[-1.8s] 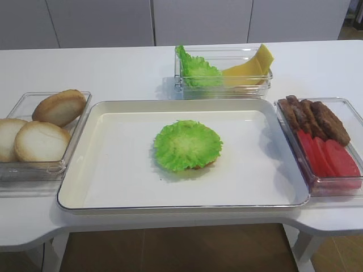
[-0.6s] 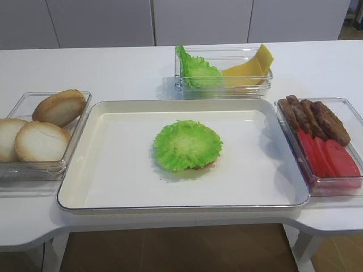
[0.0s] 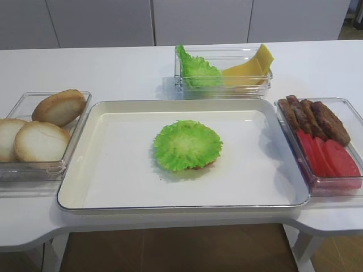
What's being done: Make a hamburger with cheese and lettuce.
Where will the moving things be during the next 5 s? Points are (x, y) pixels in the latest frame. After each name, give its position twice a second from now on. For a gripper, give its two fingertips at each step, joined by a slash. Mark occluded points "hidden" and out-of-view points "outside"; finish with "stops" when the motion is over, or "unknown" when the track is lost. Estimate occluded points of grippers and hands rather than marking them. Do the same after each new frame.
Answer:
robot's right gripper: outside outside outside outside (342, 74)/outside (303, 120)/(327, 119) (292, 139)/(315, 135) (289, 132)/(311, 129) (289, 136)/(308, 133) (290, 138)/(304, 135) (295, 138)/(308, 135)

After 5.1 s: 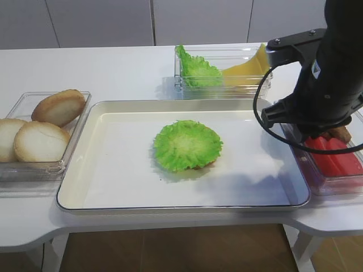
red tomato slice: (315, 155) (317, 155) (317, 152) (317, 139) (320, 120) (322, 100) (296, 93) (244, 104) (225, 111) (213, 114) (213, 113)
robot's right gripper: (298, 138)/(309, 135) (302, 137)/(307, 136) (305, 132)/(310, 131) (312, 117)/(317, 116) (320, 106)/(326, 105) (318, 69)/(324, 69) (290, 61)/(295, 61) (229, 81)/(234, 80) (213, 93)/(217, 91) (198, 98)/(202, 95) (199, 99)/(203, 96)

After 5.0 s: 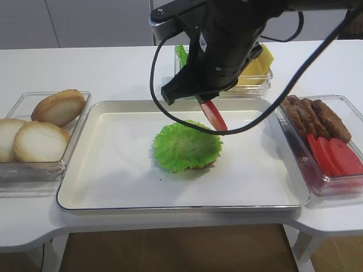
red tomato slice: (213, 113) (213, 118) (209, 121) (207, 122) (209, 117) (209, 121) (205, 126) (192, 142) stops
robot's right gripper: (199, 99)/(203, 96) (199, 100)/(203, 98) (197, 105)/(201, 103) (193, 106)/(197, 104) (196, 103)/(200, 100) (194, 108)/(197, 105) (187, 113)/(199, 106) (182, 117)/(199, 109) (195, 128)/(211, 118) (249, 95)/(268, 90) (351, 51)/outside

